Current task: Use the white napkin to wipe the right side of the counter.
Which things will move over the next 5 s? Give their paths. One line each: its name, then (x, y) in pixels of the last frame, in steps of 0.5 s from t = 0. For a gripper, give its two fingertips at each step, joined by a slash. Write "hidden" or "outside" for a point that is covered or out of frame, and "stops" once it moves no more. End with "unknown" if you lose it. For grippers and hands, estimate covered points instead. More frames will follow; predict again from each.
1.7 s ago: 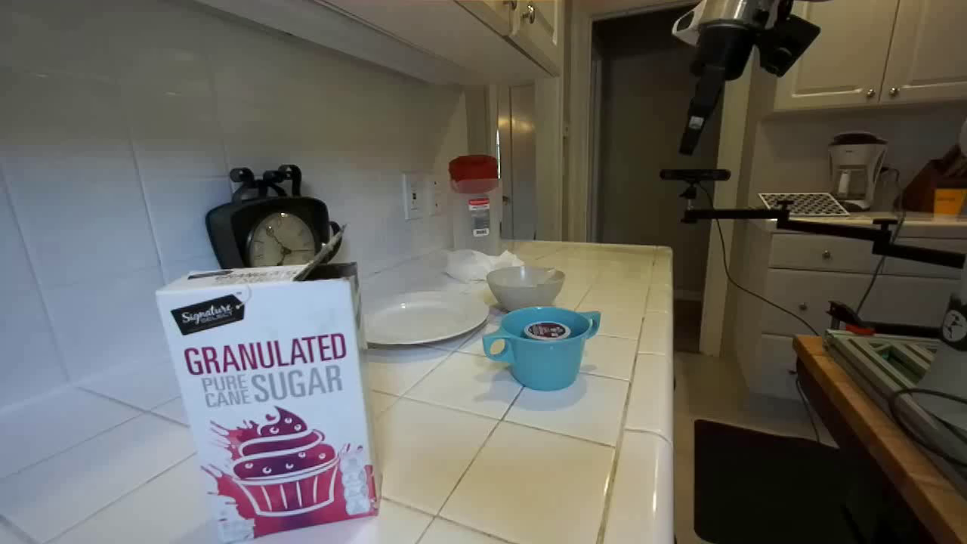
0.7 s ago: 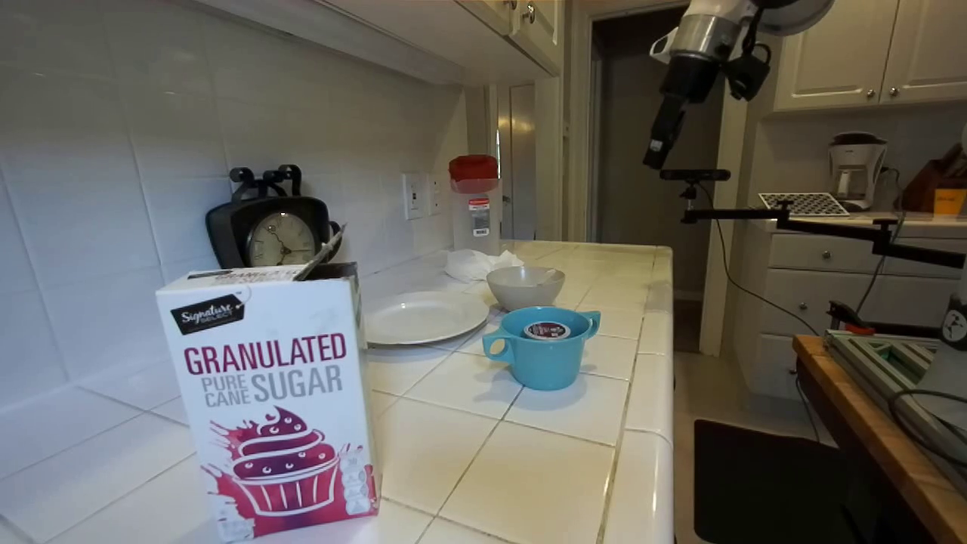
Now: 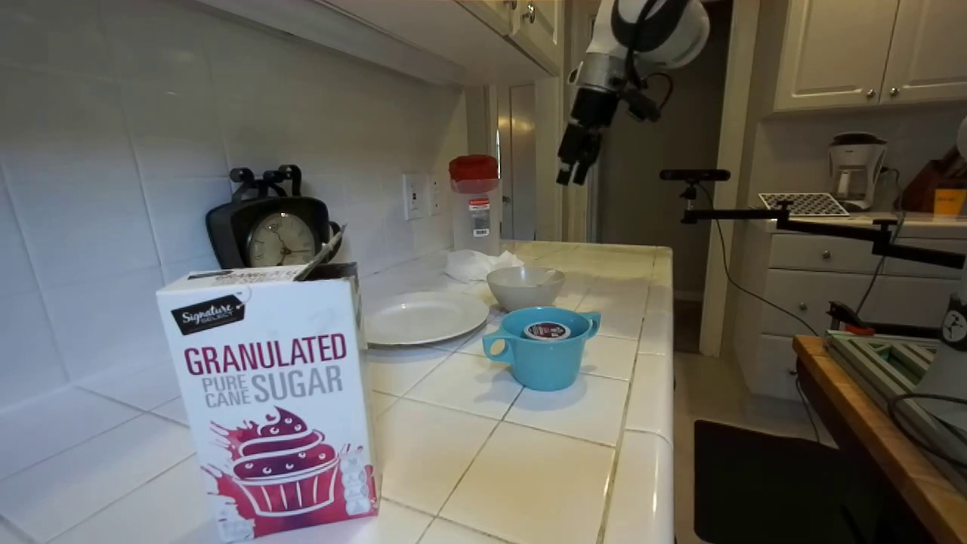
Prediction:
white napkin: (482, 266) (482, 266) (482, 266) (482, 266) (482, 266) (482, 266) (482, 266) (480, 267) (477, 269) (482, 270) (506, 267)
gripper: (576, 183)/(562, 184) (539, 188)/(520, 184) (537, 191)/(518, 188) (534, 207)/(514, 207) (513, 227)/(492, 229) (499, 240)/(478, 242) (492, 252)/(471, 254) (489, 261)/(469, 264) (481, 269)/(474, 270) (479, 277)/(479, 277) (498, 272)/(498, 272)

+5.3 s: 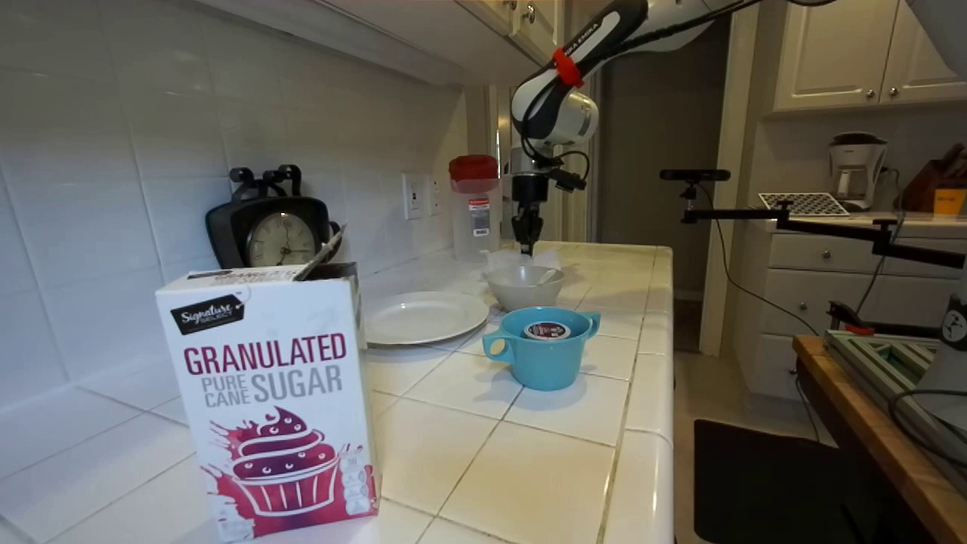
white napkin: (521, 266) (552, 263) (582, 260) (584, 258) (576, 260) (587, 261) (588, 257) (566, 258) (580, 261) (570, 261) (561, 260)
gripper: (526, 261)/(526, 261) (566, 257)/(566, 257) (595, 259)/(595, 259) (591, 261)/(591, 261) (575, 265)/(575, 265) (598, 266)/(598, 266) (591, 261)/(591, 261) (564, 263)/(563, 263) (590, 266)/(590, 266) (591, 260)/(591, 260) (564, 257)/(564, 257)

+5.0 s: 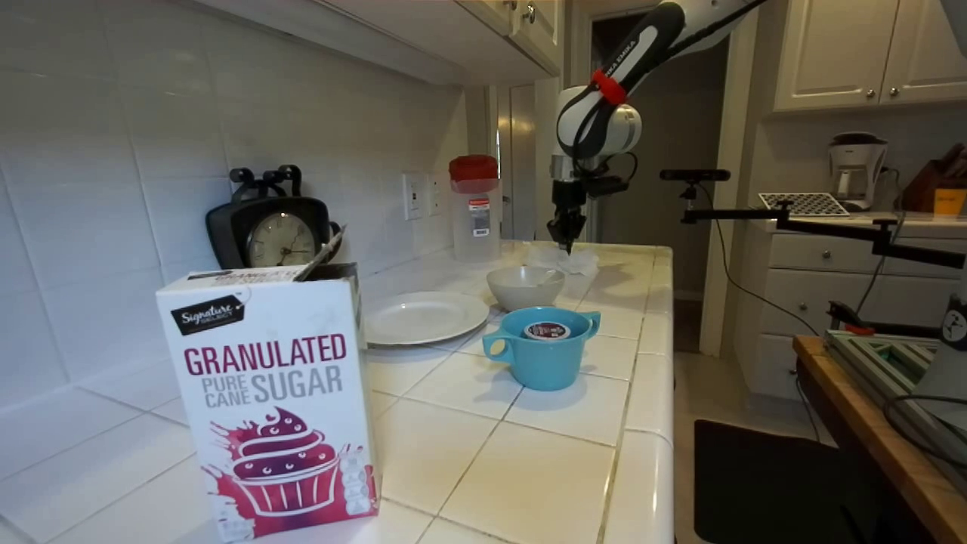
white napkin: (561, 260) (568, 259) (576, 259) (565, 258) (542, 257) (500, 243) (462, 244) (459, 263) (452, 268) (445, 272) (440, 275)
gripper: (564, 257)/(564, 257) (590, 262)/(590, 263) (595, 252)/(595, 252) (567, 260)/(567, 260) (547, 252)/(546, 252) (504, 229)/(504, 229) (469, 232)/(469, 232) (468, 255)/(468, 255) (453, 267)/(453, 267) (450, 269)/(448, 270) (464, 248)/(458, 253)

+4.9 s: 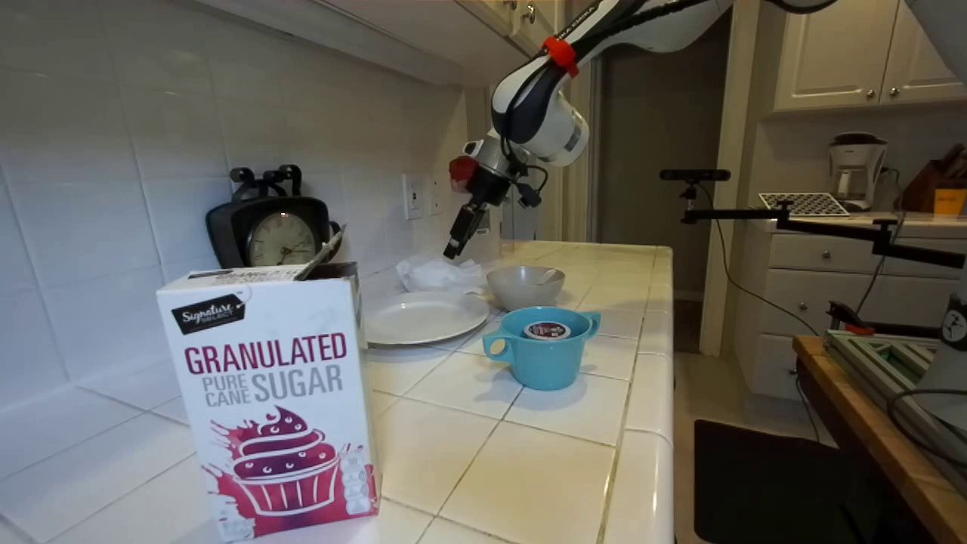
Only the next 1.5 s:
gripper: (454, 252)/(448, 256) (511, 229)/(505, 237) (556, 191)/(557, 192) (560, 196)/(561, 197)

